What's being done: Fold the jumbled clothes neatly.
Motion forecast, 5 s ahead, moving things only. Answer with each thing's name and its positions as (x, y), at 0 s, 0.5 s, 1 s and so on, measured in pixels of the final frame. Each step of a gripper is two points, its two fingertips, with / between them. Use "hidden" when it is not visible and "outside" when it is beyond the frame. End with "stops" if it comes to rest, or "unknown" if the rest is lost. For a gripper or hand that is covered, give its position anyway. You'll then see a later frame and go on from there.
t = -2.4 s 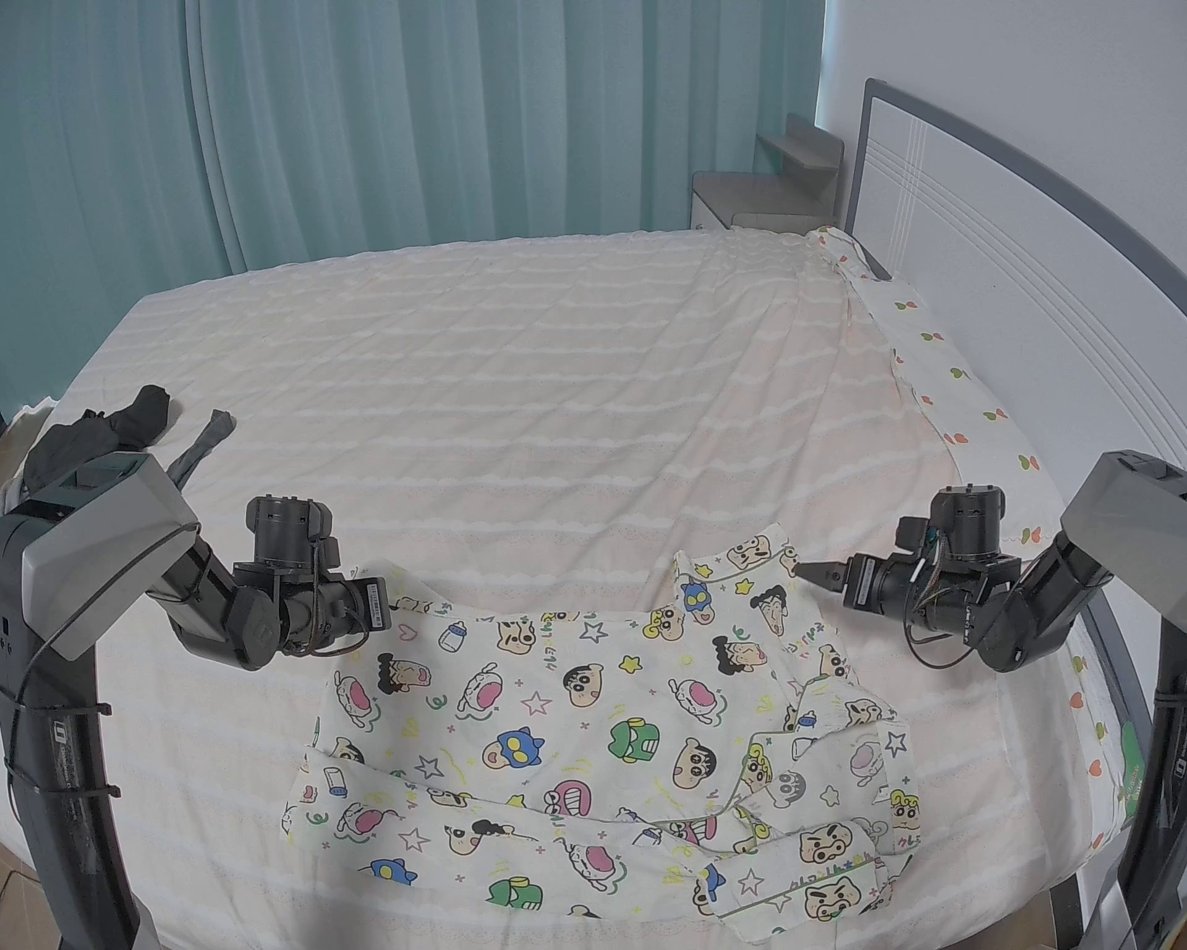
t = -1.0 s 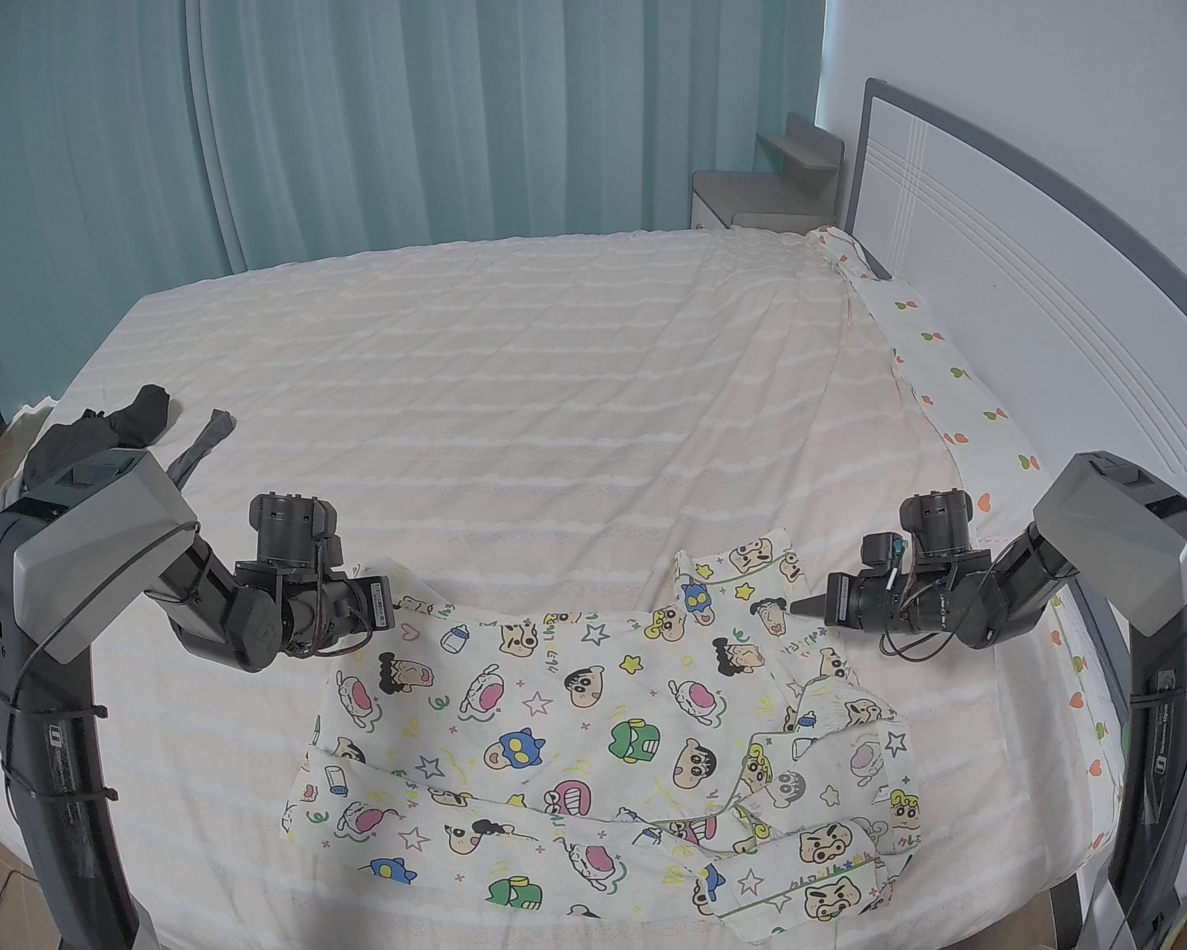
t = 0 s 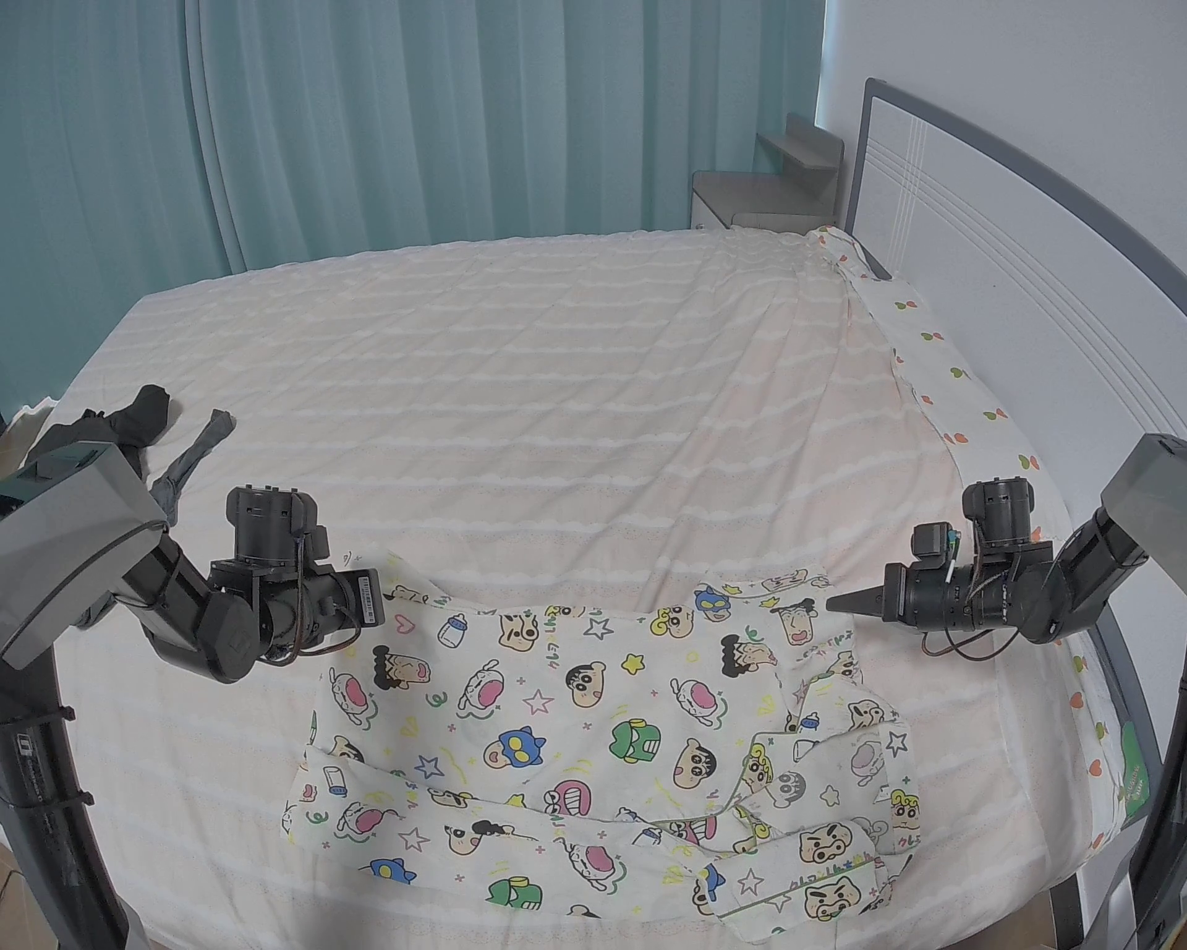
white cartoon-print pajama shirt: (619, 746) (619, 754) (620, 775) (622, 797) (628, 805) (634, 812) stops
robot's left gripper: (362, 587)/(366, 586) (358, 607)/(362, 607) (348, 657)/(352, 658) (336, 712)/(340, 713) (333, 757)/(337, 759) (334, 786)/(337, 788) (336, 781)/(340, 783) stops
robot's right gripper: (828, 596)/(829, 597) (844, 623)/(846, 623) (860, 681)/(862, 681) (874, 737)/(876, 736) (884, 764)/(885, 763) (883, 730)/(897, 724) (834, 661)/(872, 656) (828, 682)/(868, 674) (803, 710)/(846, 696) (783, 721)/(830, 703) (803, 711)/(812, 708)

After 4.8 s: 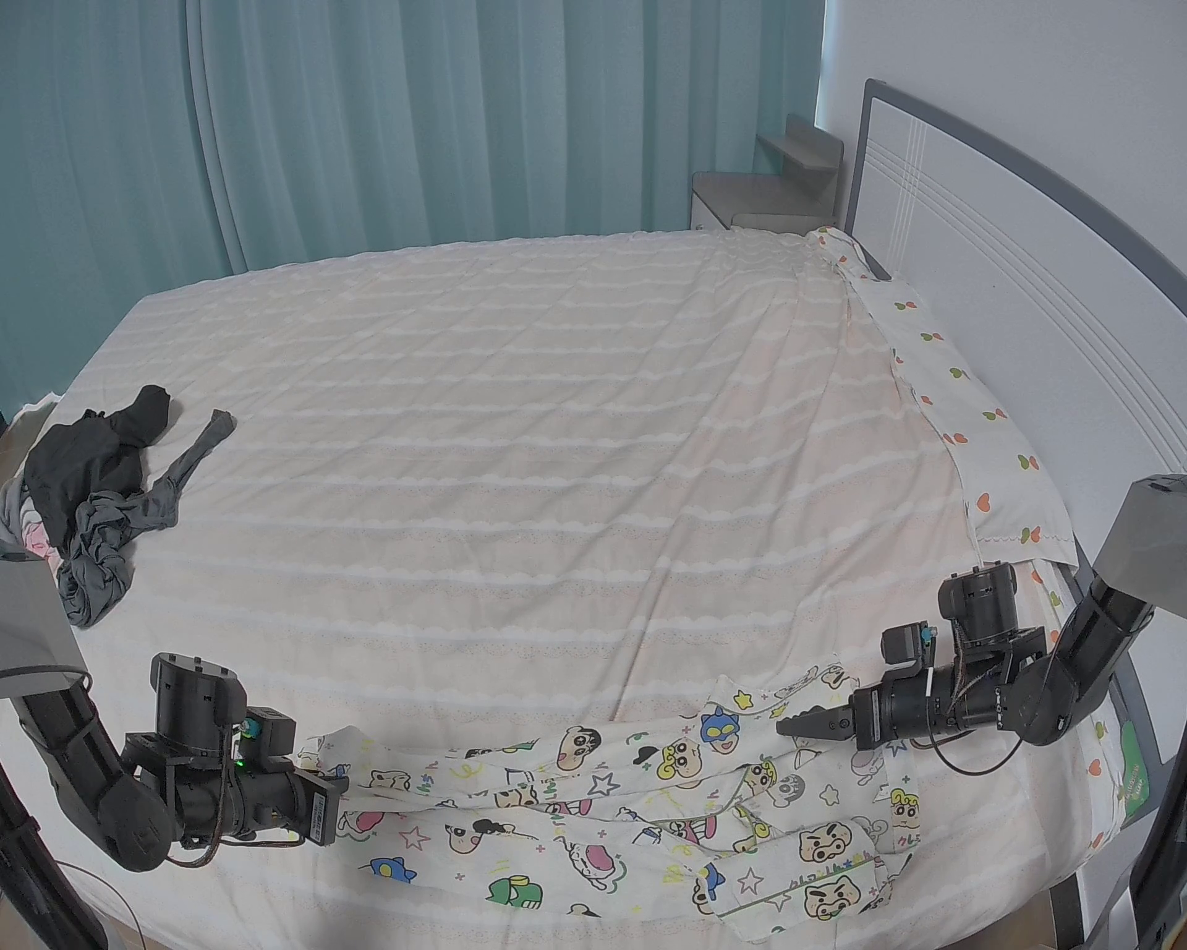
robot's left gripper: (340, 778)/(344, 780) (339, 780)/(342, 782) (337, 781)/(341, 783) (340, 798)/(346, 800) (296, 766)/(377, 790) (292, 755)/(366, 737) (327, 764)/(371, 752) (342, 748)/(346, 748) (347, 684)/(350, 684) (346, 709)/(350, 711) (341, 750)/(344, 752)
robot's right gripper: (778, 717)/(822, 701) (828, 725)/(830, 725) (853, 776)/(855, 775) (852, 800)/(853, 799) (850, 808)/(893, 780) (924, 739)/(953, 743) (965, 713)/(983, 716) stops

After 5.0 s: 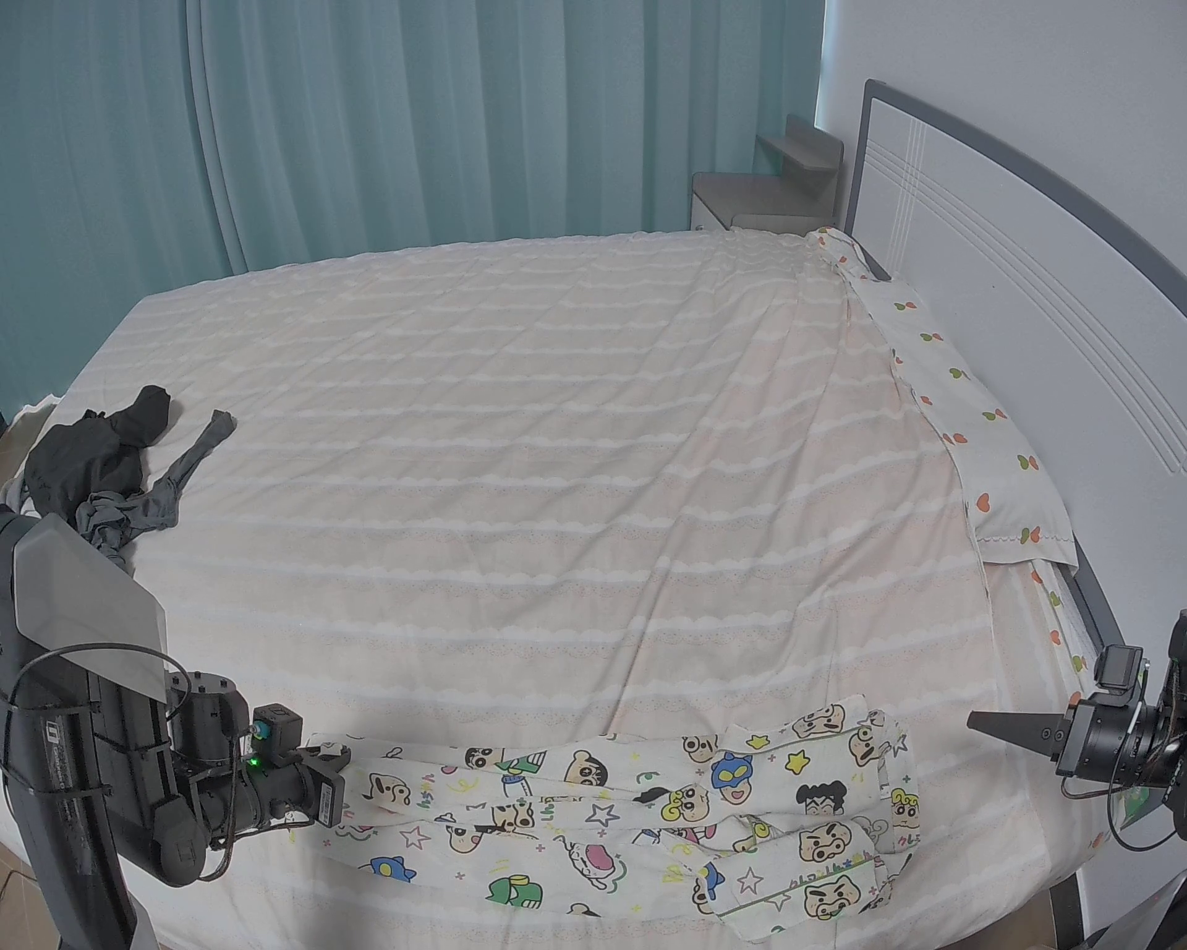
white cartoon-print pajama shirt: (621, 822) (622, 824) (623, 826) (622, 828) (616, 828) (617, 801) (619, 781) (619, 779) (619, 779) (622, 776) (625, 771)
robot's left gripper: (341, 750)/(344, 752) (300, 729)/(377, 753) (267, 714)/(338, 709) (312, 741)/(372, 715) (321, 742)/(377, 711) (326, 743)/(383, 712) stops
robot's right gripper: (971, 712)/(988, 713) (965, 723)/(982, 724) (959, 731)/(976, 732) (952, 714)/(972, 716) (844, 661)/(894, 668) (814, 661)/(875, 668) (769, 637)/(845, 627) (760, 645)/(838, 628) (761, 664)/(832, 648) (799, 650)/(802, 650) (790, 615)/(794, 615)

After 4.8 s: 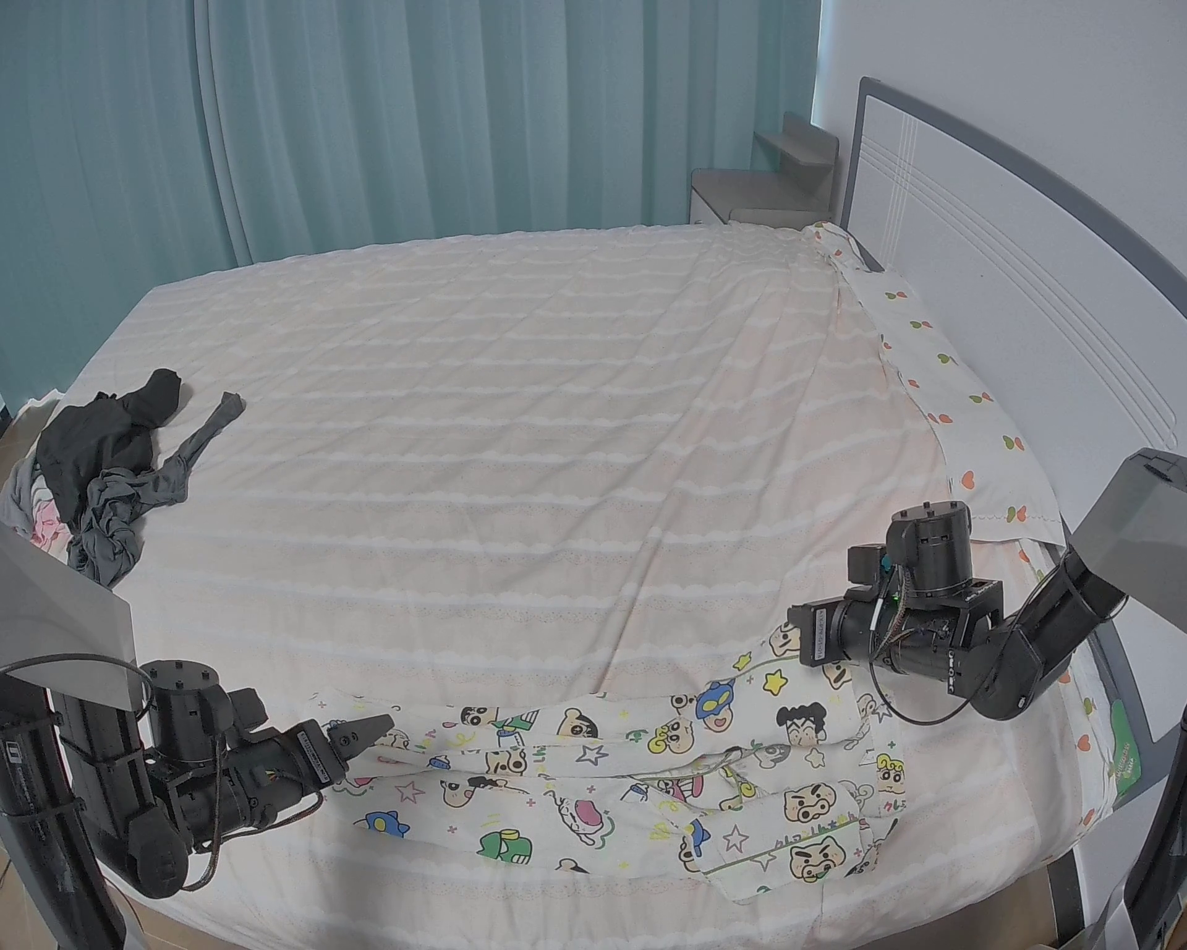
white cartoon-print pajama shirt: (625, 770) (625, 772) (624, 773) (623, 775) (623, 776) (623, 777) (624, 776) (625, 776) (626, 776) (645, 777) (683, 780)
robot's left gripper: (327, 750)/(385, 720) (327, 750)/(384, 720) (325, 749)/(383, 719) (325, 750)/(383, 719) (327, 753)/(385, 722) (328, 755)/(387, 725) (328, 755)/(387, 725) (302, 711)/(363, 686) (286, 708)/(358, 692) (287, 718)/(357, 699) (298, 741)/(372, 751)
robot's right gripper: (789, 603)/(792, 602) (792, 619)/(796, 619) (768, 635)/(826, 626) (771, 587)/(848, 586) (719, 667)/(787, 682) (733, 698)/(796, 717) (744, 701)/(807, 720) (870, 651)/(913, 698) (931, 656)/(954, 714) (933, 658)/(954, 716) (925, 668)/(948, 723)

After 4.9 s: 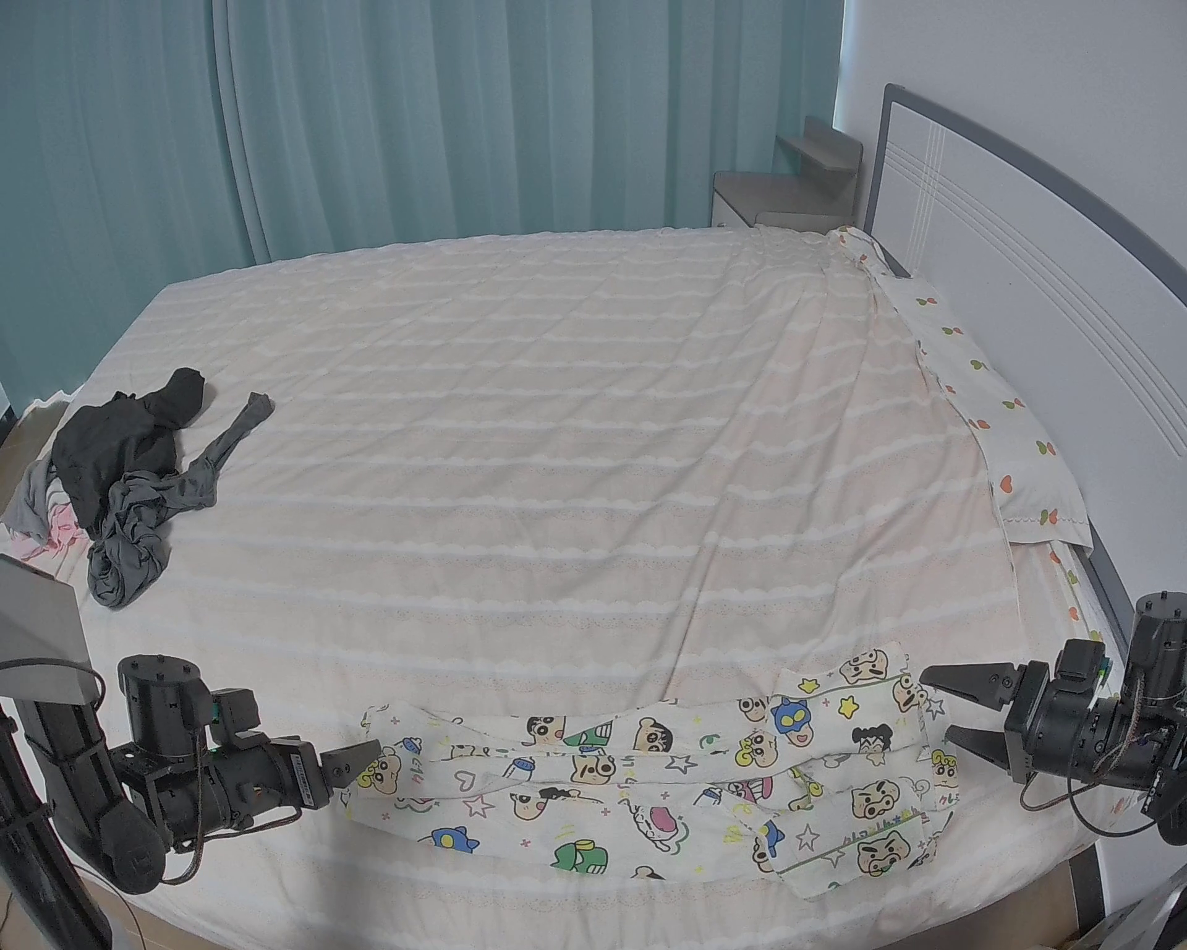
white cartoon-print pajama shirt: (683, 779) (683, 783) (683, 783) (683, 783) (680, 784) (656, 783) (598, 778) (497, 771) (389, 764) (382, 761) (428, 763)
robot's left gripper: (296, 739)/(371, 744) (335, 755)/(401, 765) (350, 745)/(413, 760) (371, 753)/(434, 769) (404, 773)/(410, 774) (380, 771)/(384, 772) (309, 755)/(313, 755) (191, 721)/(193, 720) (100, 696)/(101, 693) (124, 673)/(126, 670) (255, 677)/(260, 675)
robot's right gripper: (926, 667)/(948, 723) (927, 668)/(948, 723) (918, 681)/(941, 733) stops

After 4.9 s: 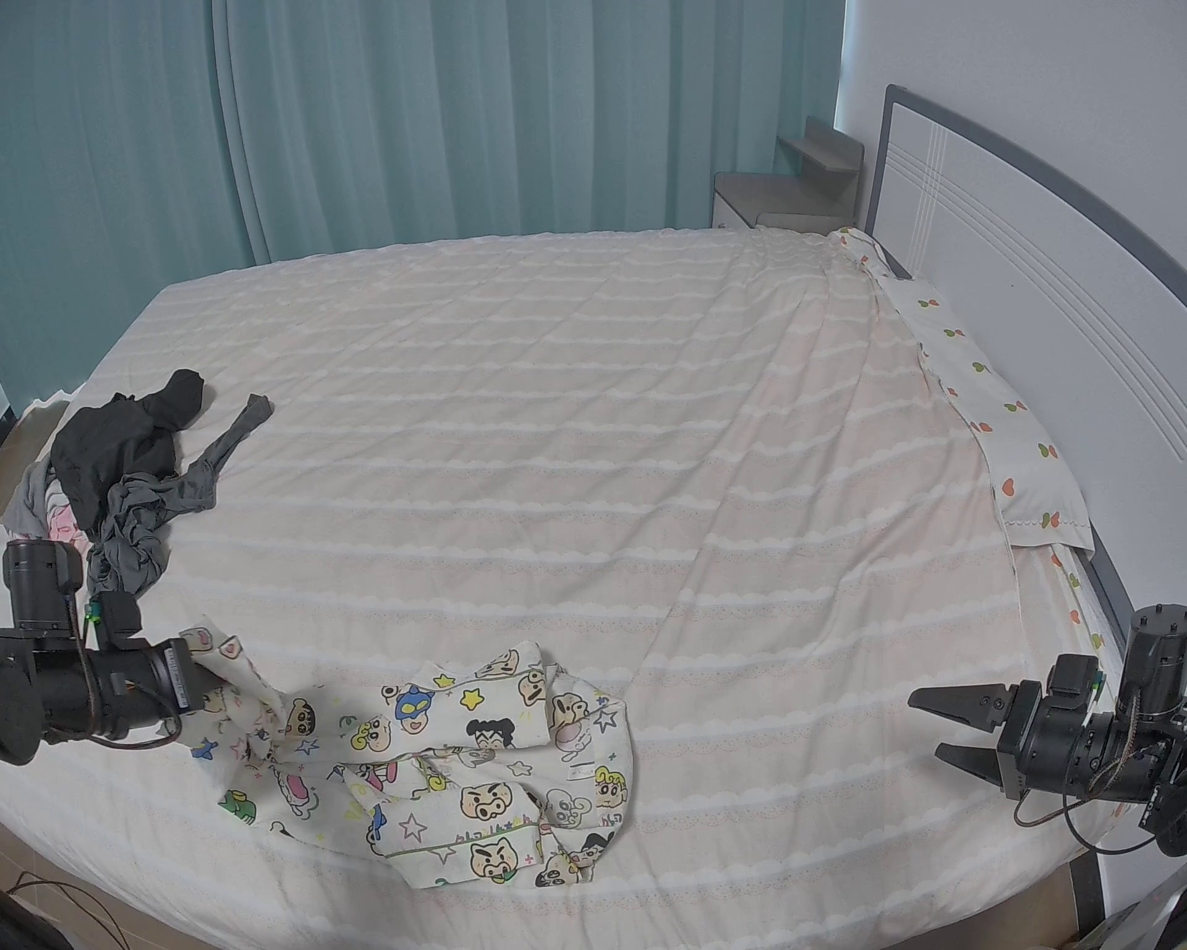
white cartoon-print pajama shirt: (421, 763) (456, 764) (486, 766) (494, 769) (500, 771) (502, 755) (504, 712) (504, 699) stops
robot's left gripper: (226, 674)/(231, 673) (425, 704)/(432, 704) (562, 745)/(570, 744) (526, 748)/(608, 733) (489, 724)/(592, 699) (428, 740)/(528, 714) (397, 758)/(483, 725) (384, 745)/(438, 695) (367, 716)/(400, 663) (373, 736)/(396, 676) (371, 732)/(395, 672)
robot's right gripper: (915, 690)/(939, 741) (917, 687)/(941, 739) (918, 688)/(941, 740) (917, 689)/(941, 741) (916, 691)/(940, 743) (907, 707)/(935, 754) (855, 664)/(892, 710) (722, 564)/(781, 614) (605, 612)/(681, 635) (573, 610)/(651, 628) (561, 623)/(640, 637)

